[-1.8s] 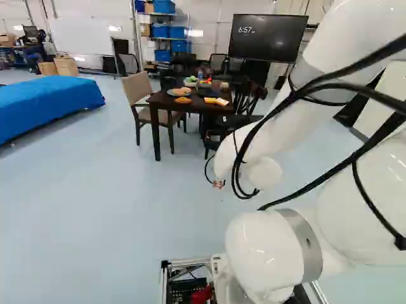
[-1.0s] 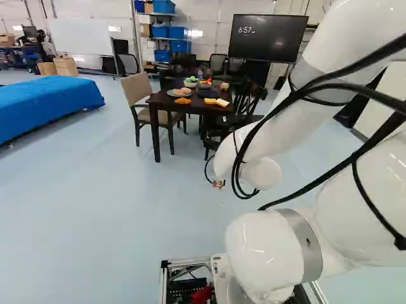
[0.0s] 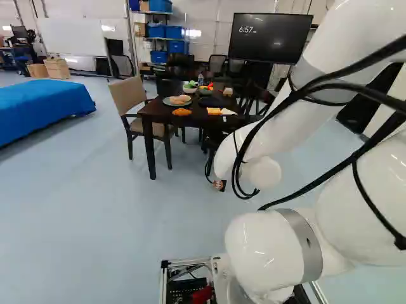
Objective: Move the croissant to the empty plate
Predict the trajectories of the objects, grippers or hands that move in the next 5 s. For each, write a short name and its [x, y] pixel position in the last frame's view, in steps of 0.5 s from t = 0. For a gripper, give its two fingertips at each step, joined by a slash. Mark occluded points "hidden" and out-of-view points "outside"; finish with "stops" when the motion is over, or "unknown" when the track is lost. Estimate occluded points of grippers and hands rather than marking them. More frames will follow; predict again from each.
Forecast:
croissant: [181, 112] [193, 120] [204, 128] [208, 139] [208, 151] [206, 159] stops

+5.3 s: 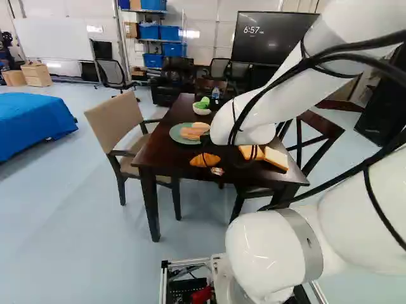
robot's right gripper: [206, 141]/[232, 140] [206, 142]/[233, 141] [206, 144]/[233, 143] [205, 146]/[233, 145] [203, 149]/[231, 147] [201, 149]/[230, 148] [201, 149]/[232, 155] [198, 149]/[231, 159] [194, 148]/[224, 161] [194, 143]/[218, 161] [197, 138]/[212, 159]

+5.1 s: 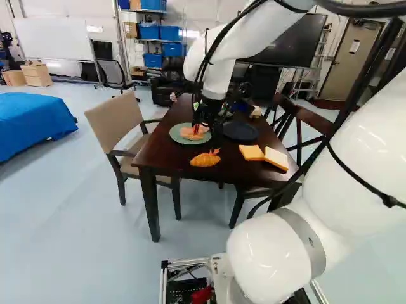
croissant: [205, 160] [205, 160] [205, 160] [205, 160] [205, 160] [205, 161] [206, 161] [206, 161] [208, 155] [211, 146] [214, 136]
robot's right gripper: [197, 138]/[212, 158] [196, 139]/[210, 159] [200, 145]/[213, 164] [203, 150]/[215, 168] [203, 151]/[215, 168] [204, 156]/[214, 169] [205, 158]/[212, 168] [206, 159]/[212, 168] [206, 157]/[212, 166] [206, 144]/[212, 153] [213, 133]/[219, 142]

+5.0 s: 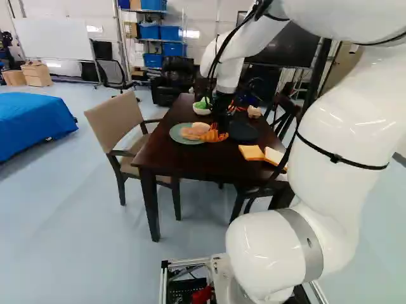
croissant: [214, 136] [220, 132] [226, 128] [232, 125] [237, 124] [239, 126] [239, 130] stops
robot's right gripper: [213, 133]/[219, 142] [221, 129]/[227, 137] [226, 125]/[230, 133] [231, 122]/[235, 129] [238, 119]/[241, 127] [239, 123]/[242, 130] [238, 127]/[241, 133] [237, 122]/[243, 135] [238, 118]/[244, 132] [239, 113]/[246, 127] [241, 112]/[248, 125]

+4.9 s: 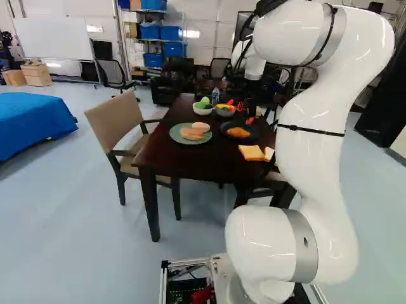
robot's right gripper: [240, 112]/[248, 125] [242, 108]/[250, 121] [242, 107]/[251, 120] [241, 107]/[250, 121] [237, 108]/[248, 123] [232, 110]/[246, 127] [226, 113]/[242, 130] [219, 118]/[239, 133] [214, 124]/[237, 135] [211, 130]/[236, 137] [210, 135]/[236, 138]

